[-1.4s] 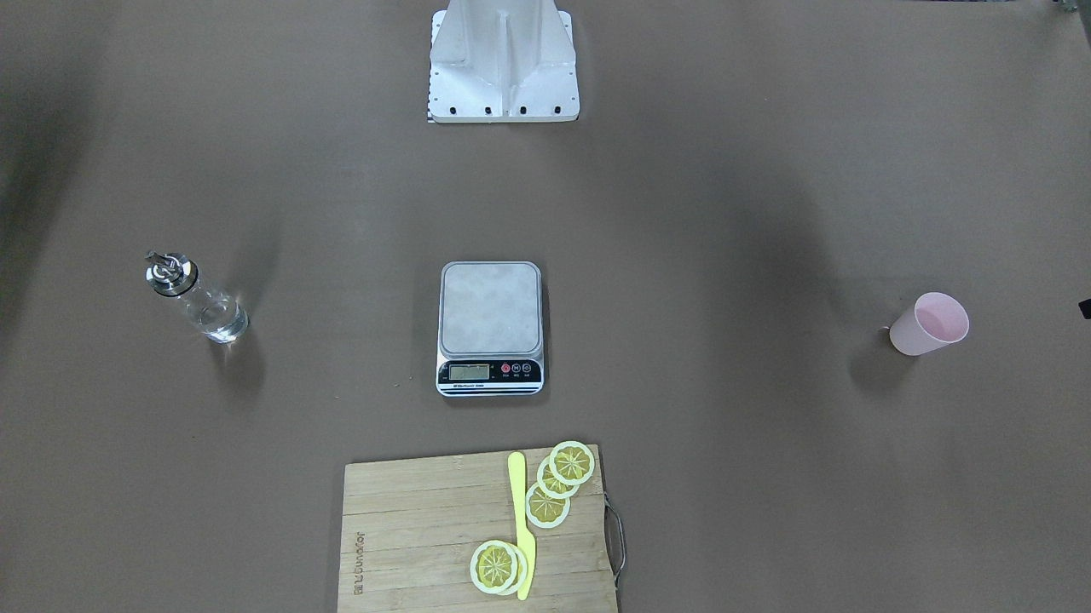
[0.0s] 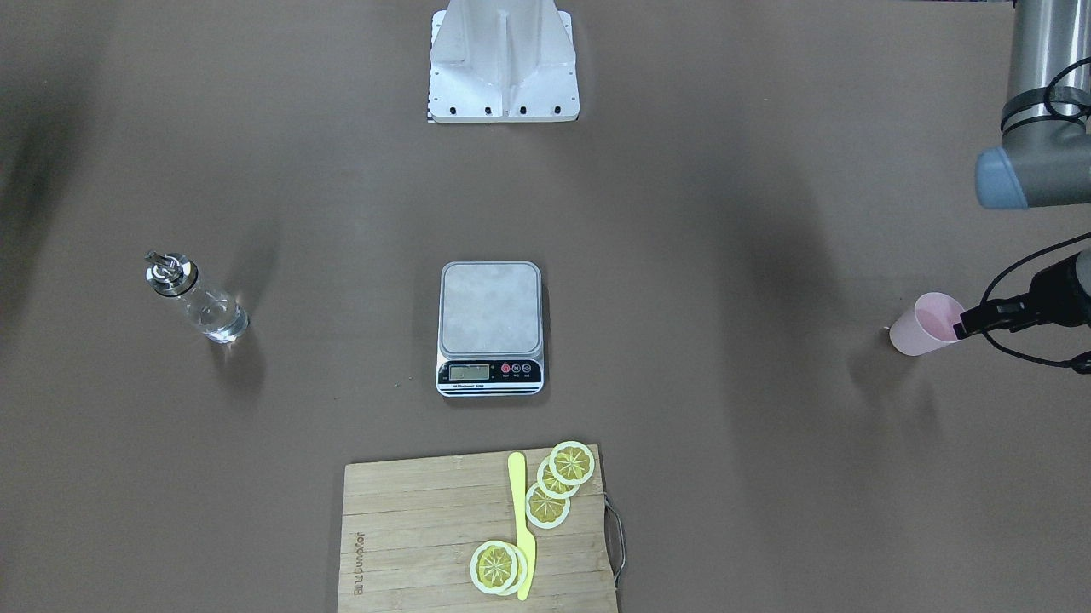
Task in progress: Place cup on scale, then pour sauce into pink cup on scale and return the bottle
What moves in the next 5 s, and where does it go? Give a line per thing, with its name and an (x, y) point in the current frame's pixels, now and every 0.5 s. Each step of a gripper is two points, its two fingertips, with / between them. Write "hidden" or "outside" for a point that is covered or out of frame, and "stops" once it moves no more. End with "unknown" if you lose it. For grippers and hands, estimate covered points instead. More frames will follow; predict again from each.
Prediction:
pink plastic cup: (929, 324) (929, 324) (929, 324) (928, 323) (928, 322) (918, 323) (878, 325) (799, 327) (714, 319) (623, 297) (559, 289)
robot's left gripper: (1008, 327)/(958, 333) (983, 322)/(937, 327) (977, 317)/(944, 320) (968, 316)/(945, 318) (955, 316)/(950, 316) (949, 316)/(948, 316) (925, 316)/(924, 316) (844, 322)/(842, 323) (734, 312)/(732, 312) (641, 286)/(640, 286) (571, 279)/(569, 279)
robot's right gripper: outside outside outside outside outside (58, 316)/(3, 375) (123, 329)/(71, 387) (128, 322)/(81, 379) (138, 291)/(98, 348) (159, 273)/(125, 331) (170, 269)/(137, 327)

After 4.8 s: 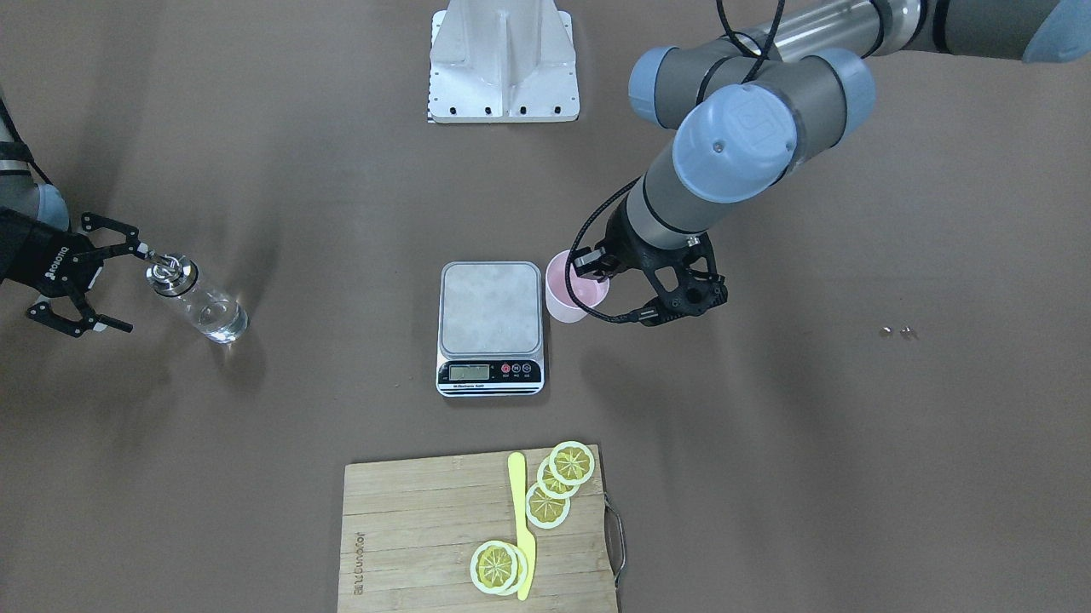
pink plastic cup: (576, 286) (541, 292) (506, 298) (483, 301) (475, 299) (466, 298) stops
robot's left gripper: (602, 275)/(600, 276) (544, 293)/(542, 294) (515, 293)/(513, 294) (504, 286)/(503, 286) (494, 280)/(493, 281) (488, 281)/(487, 281) (495, 284)/(480, 289) (513, 280)/(467, 295) (547, 278)/(501, 293) (601, 281)/(554, 296) (673, 286)/(623, 298)
robot's right gripper: (166, 269)/(133, 327) (177, 270)/(144, 328) (195, 266)/(164, 322) (213, 264)/(183, 320) (229, 262)/(200, 318) (231, 260)/(201, 317) (229, 269)/(196, 325) (237, 273)/(203, 330) (238, 277)/(207, 329) stops

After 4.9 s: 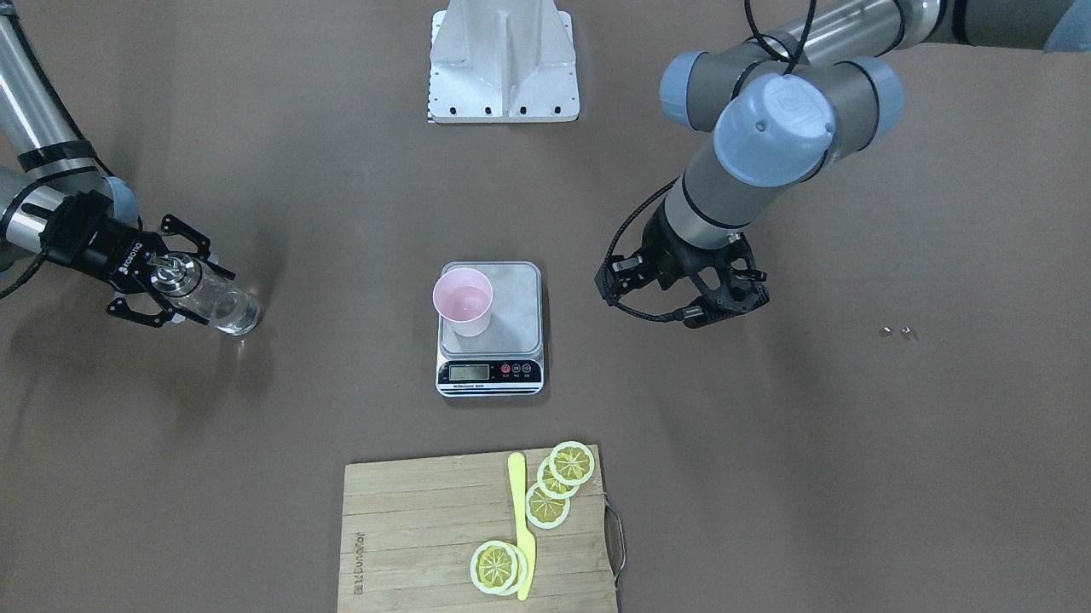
glass bottle with metal spout: (208, 295) (200, 305) (216, 306) (250, 295) (290, 286) (329, 279) (362, 274) (357, 277) (351, 279) (341, 279) (345, 267)
robot's left gripper: (657, 284)/(608, 297) (734, 297)/(675, 304) (834, 318)/(769, 320) (967, 323)/(900, 320) (1056, 303)/(989, 303) outside/(1039, 279) outside/(1067, 260) stops
robot's right gripper: (234, 282)/(210, 323) (230, 293)/(202, 335) (249, 297)/(216, 340) (283, 291)/(247, 334) (325, 288)/(288, 328) (370, 279)/(332, 315) (389, 278)/(353, 310) (386, 284)/(349, 313) (378, 281)/(344, 311) (366, 278)/(335, 308) (374, 265)/(344, 294)

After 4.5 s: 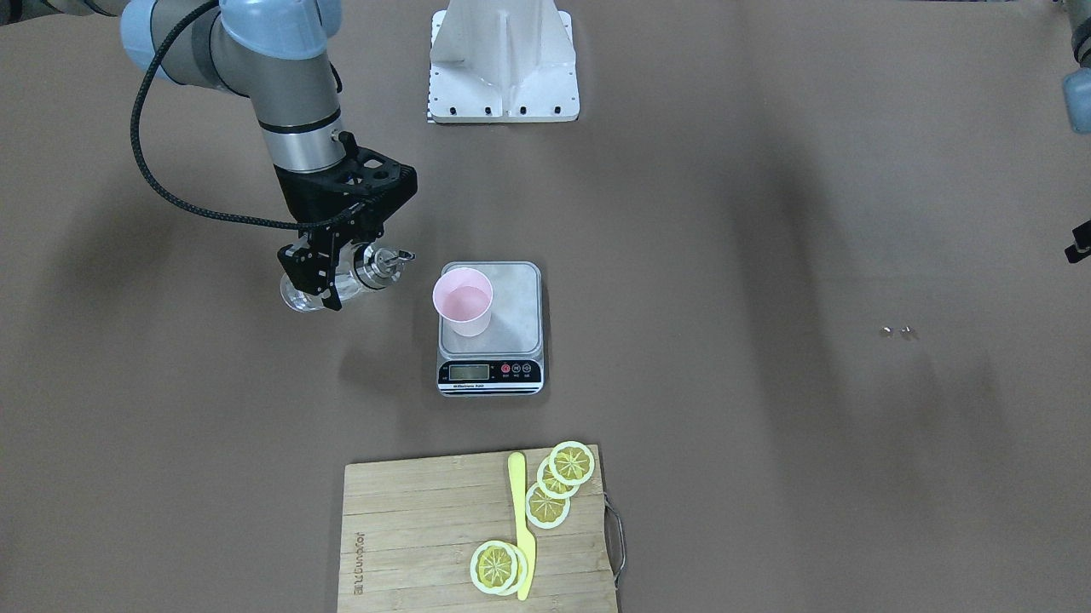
glass bottle with metal spout: (341, 279) (345, 268) (349, 257) (332, 257) (332, 264) (333, 271) (334, 278) (335, 275) (336, 270) stops
robot's right gripper: (366, 279)/(335, 308) (373, 265)/(343, 295) (372, 259)/(344, 287) (353, 260)/(325, 288) (348, 276)/(319, 303) (351, 293)/(323, 320) (353, 284)/(325, 310) (359, 273)/(334, 298) stops

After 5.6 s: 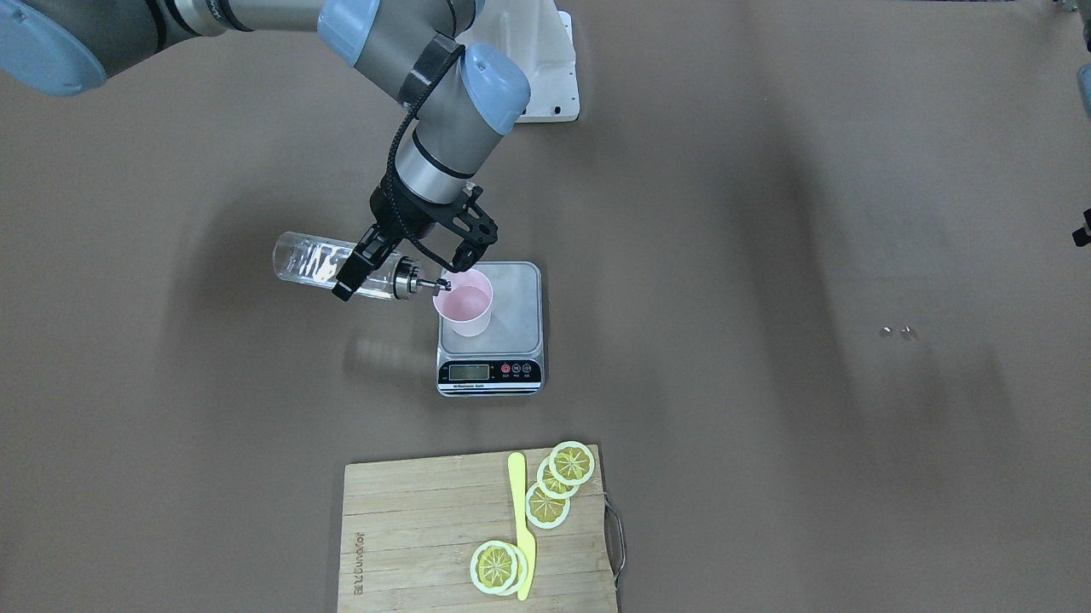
glass bottle with metal spout: (348, 266) (342, 260) (336, 253) (333, 250) (333, 249) (334, 249) (335, 253) (335, 257) (336, 262) (314, 285) (257, 297)
robot's left gripper: outside/(1078, 241) outside/(1077, 241) outside/(1077, 241) outside/(1077, 241) outside/(1078, 243) outside/(1080, 244) outside stops
robot's right gripper: (362, 272)/(340, 297) (358, 266)/(336, 290) (348, 259)/(327, 284) (344, 256)/(322, 281) (346, 254)/(325, 279) (347, 255)/(326, 279) (358, 251)/(337, 275) (360, 252)/(337, 275) (359, 266)/(329, 291) (345, 290)/(305, 320) (274, 315)/(224, 349)

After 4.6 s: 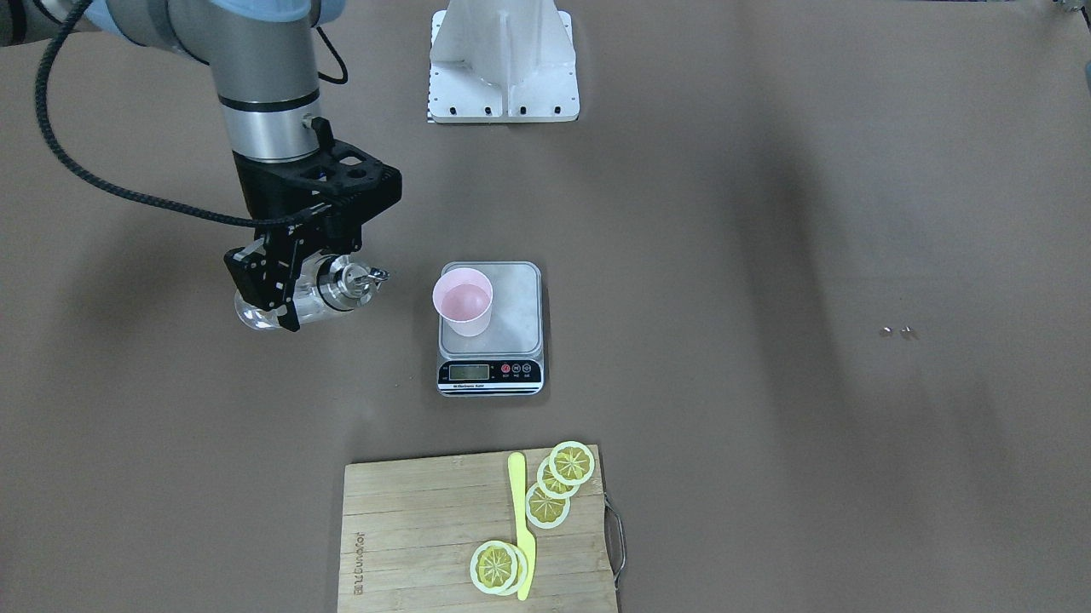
glass bottle with metal spout: (309, 291) (242, 298) (174, 306) (114, 311) (80, 311) (46, 310) (24, 313) (21, 322) (22, 335) (25, 343) (26, 347)
robot's right gripper: (334, 298)/(291, 329) (254, 315)/(203, 349) (202, 305)/(149, 339) (151, 322)/(100, 358) (92, 332)/(40, 366) (61, 313)/(10, 347) (53, 306)/(2, 341) (48, 316)/outside (47, 332)/outside (50, 342)/(1, 378) (51, 340)/(4, 375)

